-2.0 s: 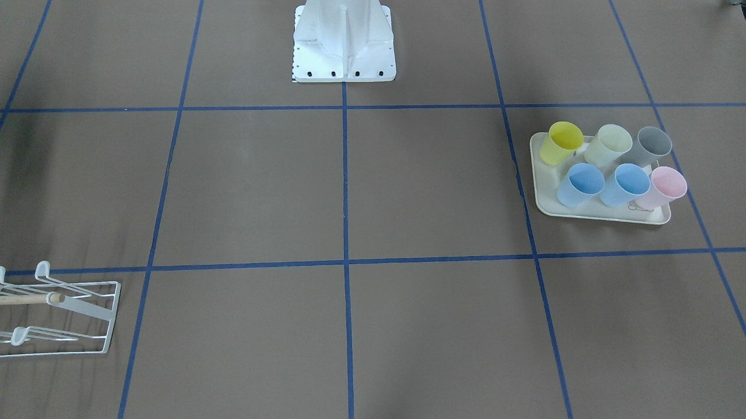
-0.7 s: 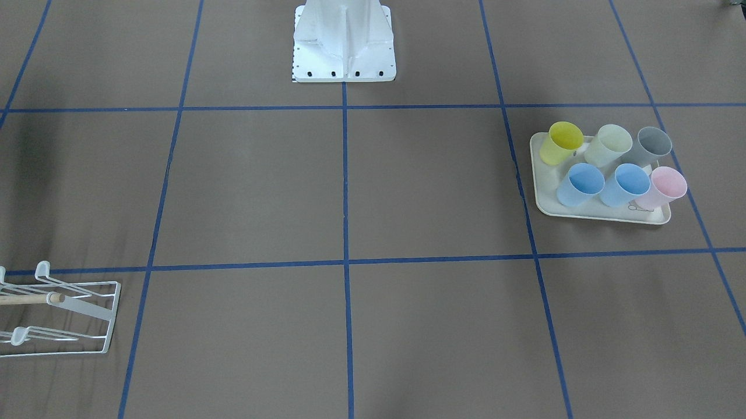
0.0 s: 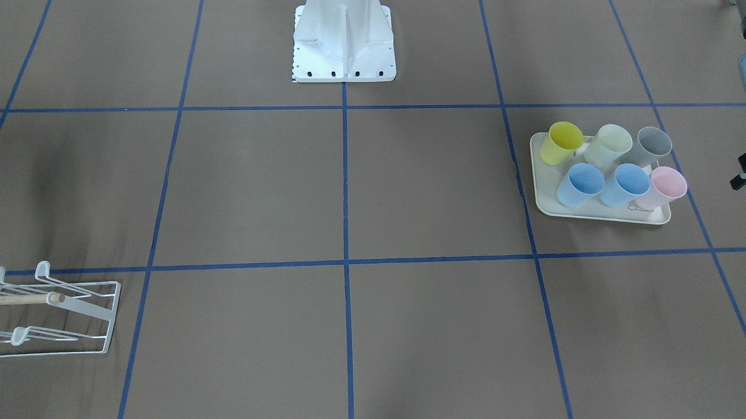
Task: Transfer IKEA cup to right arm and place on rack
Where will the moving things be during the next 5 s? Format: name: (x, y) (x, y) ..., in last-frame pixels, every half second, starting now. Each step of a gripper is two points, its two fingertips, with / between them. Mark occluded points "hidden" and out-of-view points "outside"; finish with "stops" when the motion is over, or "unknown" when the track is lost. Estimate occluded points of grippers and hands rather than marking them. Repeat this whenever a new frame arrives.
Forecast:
pink cup: (662, 189) (662, 189) (662, 189) (662, 189) (662, 189) (667, 189) (677, 189) (687, 190) (717, 219) (733, 245) (655, 229)
robot's left gripper: outside/(734, 186) outside/(708, 190) (719, 199)/(681, 188) (702, 199)/(668, 188) (692, 194)/(669, 187) (687, 190)/(666, 183) (674, 187)/(669, 185) (698, 189)/(697, 189) outside outside (734, 222)/(733, 221)
robot's right gripper: outside outside outside outside (11, 213)/outside (50, 211)/outside (77, 211)/(19, 229) (89, 215)/(29, 236) (129, 226)/(71, 245) (183, 236)/(130, 248) (243, 225)/(201, 237)

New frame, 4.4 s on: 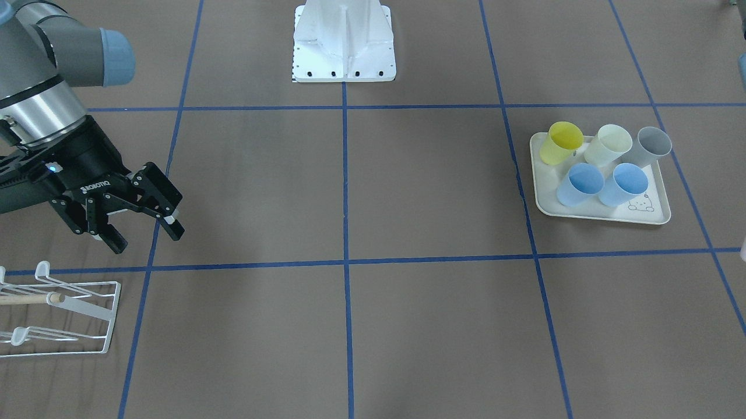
pink cup: (745, 248) (667, 232) (590, 215) (520, 198) (494, 175) (469, 154) (447, 148) (425, 143) (408, 138) (403, 137) (399, 135)
robot's left gripper: outside outside (627, 219)/(627, 219) (518, 196)/(518, 195) (491, 173)/(492, 172) (457, 153)/(458, 153) (432, 147)/(433, 146) (416, 142)/(417, 141) (398, 136)/(399, 136) (394, 134)/(394, 134) (393, 133)/(394, 133)
robot's right gripper: (176, 235)/(123, 248) (230, 229)/(186, 240) (335, 206)/(300, 220) (369, 184)/(341, 203) (386, 157)/(364, 183) (395, 138)/(378, 167) (401, 131)/(385, 162) (403, 129)/(387, 160) (403, 129)/(387, 160) (404, 130)/(387, 161) (405, 139)/(391, 162)

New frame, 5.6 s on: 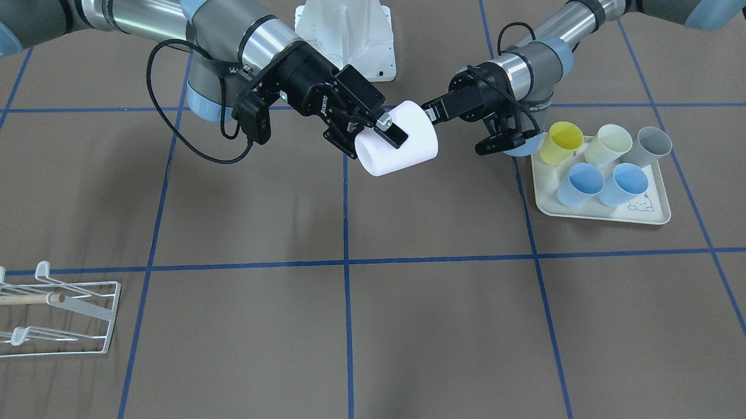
pink cup: (396, 139) (288, 169) (179, 199) (70, 230) hidden hidden hidden hidden hidden hidden hidden
robot's left gripper: (389, 133)/(408, 124) (397, 138)/(425, 118) (441, 170)/(458, 142) (516, 187)/(520, 156) (531, 185)/(533, 155) (532, 185)/(534, 155) (532, 185)/(534, 155) (533, 185)/(535, 156) stops
robot's right gripper: (401, 145)/(389, 167) (365, 177)/(352, 199) (267, 234)/(245, 246) (95, 247)/(58, 245) outside outside outside outside outside outside outside

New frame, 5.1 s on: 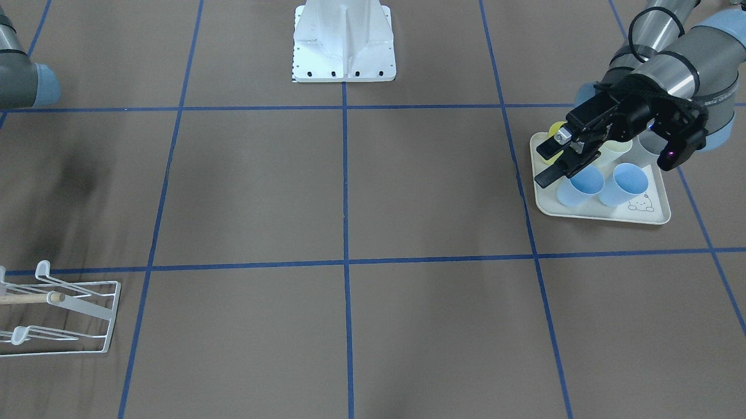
robot's left gripper: (538, 184)/(541, 156) (549, 175)/(550, 146) (628, 175)/(617, 144) (675, 187)/(651, 160) (741, 212)/(696, 195) (743, 200)/(692, 192) (683, 192)/(639, 183) (677, 194)/(635, 183) (673, 194)/(636, 184) (666, 194)/(636, 186) (656, 193)/(629, 185)
robot's right gripper: outside outside outside (25, 197)/outside (63, 198)/(32, 215) (110, 192)/(84, 208) (135, 185)/(111, 202) stops

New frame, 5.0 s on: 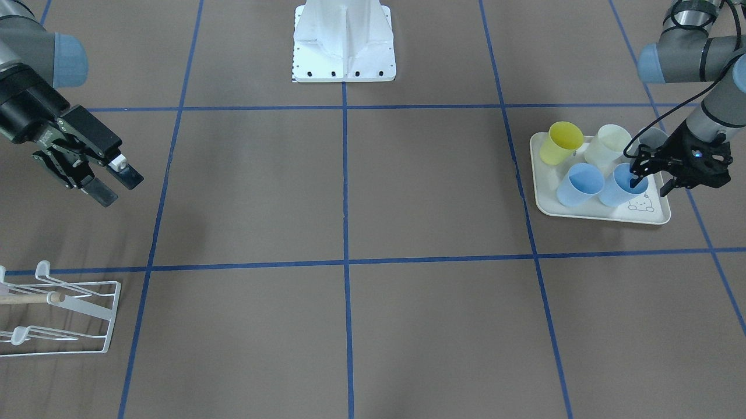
light blue cup: (625, 185) (659, 194) (694, 204) (728, 213) (677, 219) (612, 225) (554, 208) (497, 187) (452, 169) (415, 153) (386, 140)
robot's left gripper: (656, 193)/(629, 185) (642, 190)/(637, 189) (697, 191)/(696, 190) outside (735, 225)/(734, 225) (627, 221)/(627, 221) (565, 202)/(566, 202) (492, 186)/(493, 185) (435, 167)/(436, 167) (406, 155)/(407, 155) (381, 142)/(382, 141)
robot's right gripper: (139, 185)/(115, 202) (139, 184)/(115, 202) (143, 183)/(118, 201) (155, 179)/(131, 199) (192, 175)/(169, 194) (251, 156)/(236, 178) (306, 126)/(297, 154) (343, 114)/(331, 143) (357, 115)/(345, 145) (358, 120)/(346, 149) (360, 122)/(348, 150)

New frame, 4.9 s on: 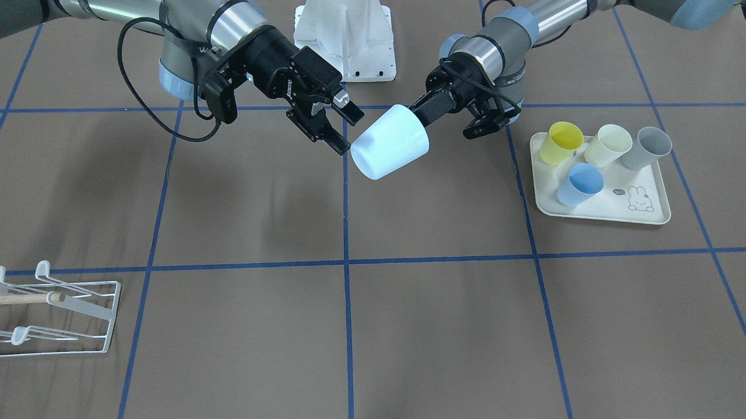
light blue cup: (389, 142) (378, 134) (367, 127) (361, 120) (358, 114) (353, 112) (348, 116) (331, 129) (308, 145) hidden hidden
robot's left gripper: (386, 145)/(387, 144) (371, 136)/(372, 135) (360, 128)/(361, 127) (356, 123)/(357, 123) (350, 118)/(351, 118) (344, 110)/(349, 107) (344, 103)/(367, 87) (347, 104)/(371, 86) (349, 101)/(370, 76) (357, 121)/(363, 87) (358, 139)/(352, 108)
robot's right gripper: (359, 122)/(347, 150) (361, 122)/(349, 150) (363, 123)/(350, 150) (363, 125)/(350, 151) (364, 126)/(351, 151) (363, 134)/(355, 153) (358, 137)/(351, 156) (319, 162)/(314, 182) (221, 235)/(220, 250) (87, 322)/(70, 326) outside

